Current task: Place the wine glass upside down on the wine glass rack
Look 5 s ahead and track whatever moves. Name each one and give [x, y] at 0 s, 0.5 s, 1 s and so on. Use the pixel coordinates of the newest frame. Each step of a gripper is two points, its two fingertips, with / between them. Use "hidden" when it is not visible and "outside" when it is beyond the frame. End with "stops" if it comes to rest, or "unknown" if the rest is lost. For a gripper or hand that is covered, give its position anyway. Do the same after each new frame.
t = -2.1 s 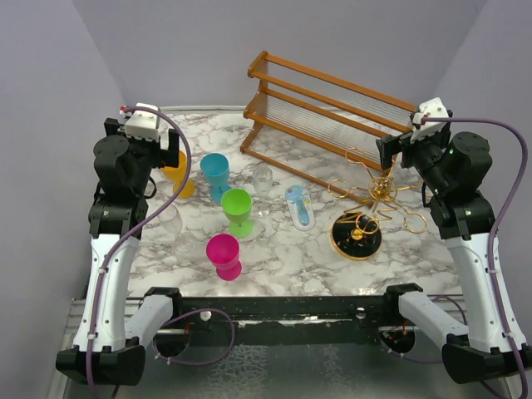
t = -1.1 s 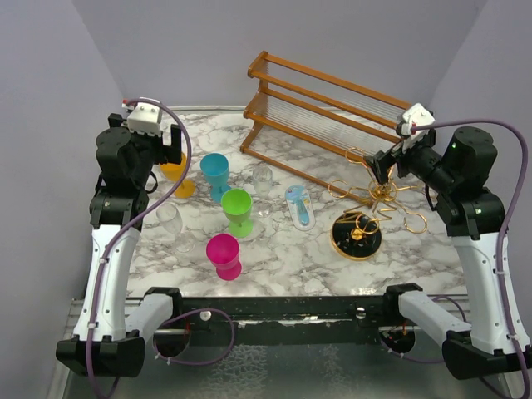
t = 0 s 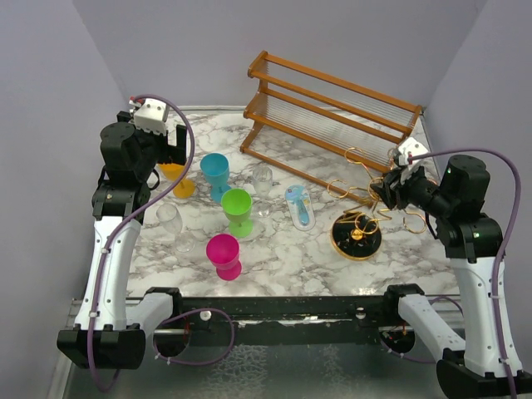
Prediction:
gold wire wine glass rack: [371, 209] [364, 205] [360, 201] [350, 198] [346, 195] stops
robot's left gripper: [149, 129]/[185, 137] [152, 129]/[187, 138] [152, 129]/[187, 138] [153, 130]/[188, 139] [154, 130]/[188, 140] [155, 131]/[189, 140] [158, 135]/[192, 144] [160, 135]/[193, 146] [154, 134]/[188, 144] [132, 142]/[166, 144] [137, 152]/[162, 152]
robot's right gripper: [371, 184]/[382, 174] [363, 172]/[368, 166] [354, 165]/[359, 160] [347, 165]/[351, 159] [342, 165]/[345, 159] [348, 166]/[360, 150] [355, 162]/[378, 134] [356, 131]/[379, 102] [351, 124]/[373, 96] [352, 127]/[375, 99] [353, 132]/[376, 105]

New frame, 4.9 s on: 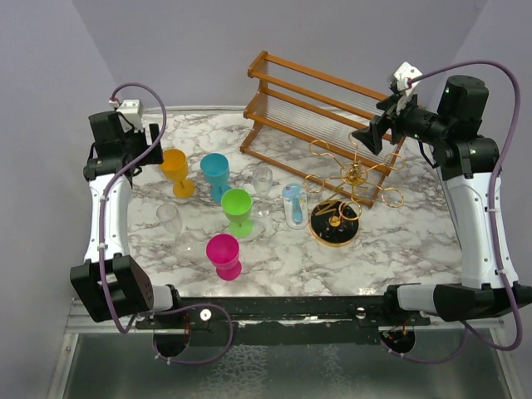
orange wine glass: [177, 172] [177, 172] [178, 172] [182, 170] [174, 129] [229, 98] [268, 88] [287, 88] [293, 91] [298, 99] [313, 96]
robot's left gripper: [134, 151]/[161, 151] [150, 153]/[165, 153] [164, 155]/[174, 155] [168, 155]/[168, 155] [154, 125]/[154, 125] [199, 71]/[199, 71] [243, 63]/[243, 64] [258, 70]/[259, 71] [266, 73]/[267, 74] [270, 81]/[273, 84] [241, 83]/[264, 99]
robot's right gripper: [353, 132]/[376, 105] [352, 132]/[375, 106] [352, 133]/[374, 107] [350, 138]/[372, 113] [356, 128]/[382, 105] [352, 103]/[377, 82] [342, 104]/[360, 87] [333, 107]/[345, 95] [325, 109]/[331, 104] [329, 105]/[330, 105] [347, 96]/[349, 96]

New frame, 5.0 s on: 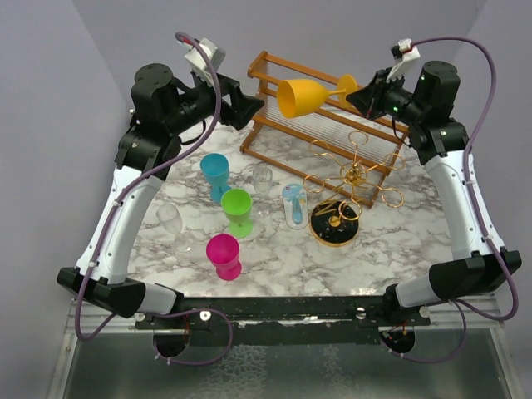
orange wine glass: [313, 96] [346, 85] [355, 93] [345, 112] [343, 130] [347, 140] [354, 147] [360, 153] [360, 156] [355, 157] [348, 162]
robot's left gripper: [241, 83]/[263, 99] [220, 101]/[248, 120] [215, 101]/[244, 121] [212, 101]/[242, 120] [212, 102]/[241, 121] [213, 103]/[242, 122] [214, 104]/[242, 123] stops
robot's right gripper: [348, 96]/[349, 96] [391, 70]/[392, 69] [399, 68]/[401, 66] [374, 86]/[375, 84] [365, 106]/[366, 105] [370, 111]/[371, 109] [378, 119]/[379, 118] [383, 128]/[384, 126] [381, 130]/[381, 128] [375, 131]/[376, 129] [368, 138]/[368, 135]

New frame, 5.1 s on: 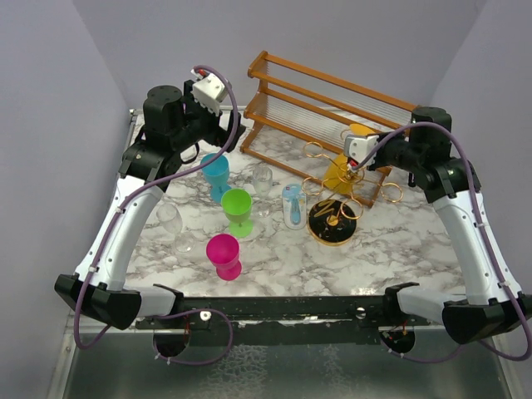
orange wine glass: [346, 164] [343, 165] [342, 158] [338, 153] stops
blue wine glass: [216, 176] [216, 176] [216, 176] [216, 176] [216, 176] [216, 176] [216, 176] [217, 176] [213, 168] [206, 128] [227, 85]
robot's left gripper: [217, 108]/[245, 127] [218, 107]/[245, 127] [218, 108]/[245, 128] [218, 109]/[245, 128] [205, 111]/[234, 130] [172, 142]/[203, 158] [190, 152]/[213, 165] [202, 158]/[211, 163] [207, 160]/[207, 160] [192, 116]/[193, 116] [208, 64]/[208, 65]
robot's right gripper: [366, 139]/[367, 136] [362, 140]/[362, 137] [358, 136]/[359, 132] [358, 136]/[359, 132] [373, 130]/[390, 107] [365, 129]/[398, 99] [359, 138]/[390, 108] [357, 140]/[387, 111] [359, 141]/[390, 113] [372, 127]/[408, 103] [358, 112]/[391, 86]

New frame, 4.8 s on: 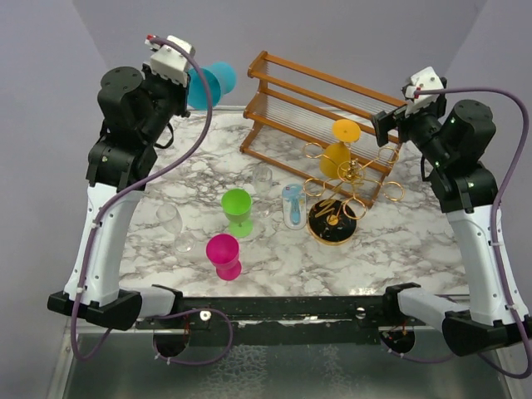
blue wine glass: [209, 85] [255, 85] [277, 89] [286, 94] [307, 92] [346, 81] [453, 95] [449, 154] [413, 183] [386, 179] [372, 183]
robot's left gripper: [189, 76]/[189, 77] [237, 70]/[237, 70] [249, 78]/[249, 78] [258, 82]/[258, 82] [260, 84]/[267, 89] [224, 93]/[252, 116] [214, 109]/[242, 132] stops
robot's right gripper: [371, 115]/[408, 94] [336, 112]/[356, 92] [314, 108]/[328, 95] [315, 102]/[321, 97] [325, 93]/[326, 92] [379, 73]/[381, 72] [508, 91]/[512, 90] [484, 137]/[486, 136] [434, 155]/[435, 153] [406, 148]/[406, 147] [389, 150]/[390, 148]

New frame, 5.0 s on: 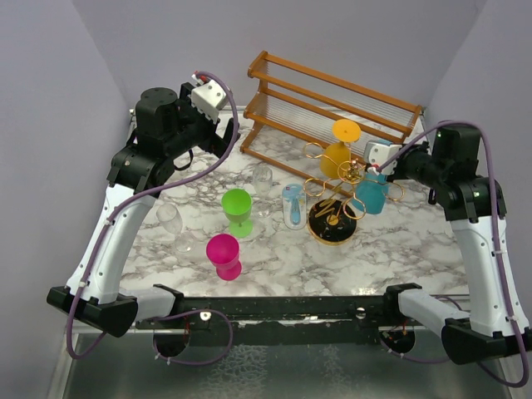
blue wine glass: [372, 183] [370, 184] [376, 180] [380, 180] [383, 177] [377, 172] [381, 175] stops
clear wine glass: [263, 189] [263, 189] [263, 189] [263, 189] [263, 189] [263, 189] [263, 189] [263, 189] [263, 189] [265, 177] [266, 150]
robot's left gripper: [213, 112]/[240, 134] [213, 112]/[240, 134] [213, 112]/[240, 134] [215, 116]/[241, 139] [215, 119]/[241, 142] [222, 134]/[245, 155] [236, 147]/[256, 162] [248, 154]/[262, 165] [257, 165]/[263, 170] [263, 167]/[264, 168] [259, 136]/[260, 137]
robot's right gripper: [389, 150]/[389, 148] [385, 153]/[386, 151] [392, 153]/[393, 149] [397, 155]/[400, 147] [404, 158]/[409, 144] [413, 168]/[428, 142] [417, 165]/[439, 142] [417, 162]/[443, 142] [421, 160]/[448, 142] [426, 141]/[457, 123] [408, 109]/[431, 94]

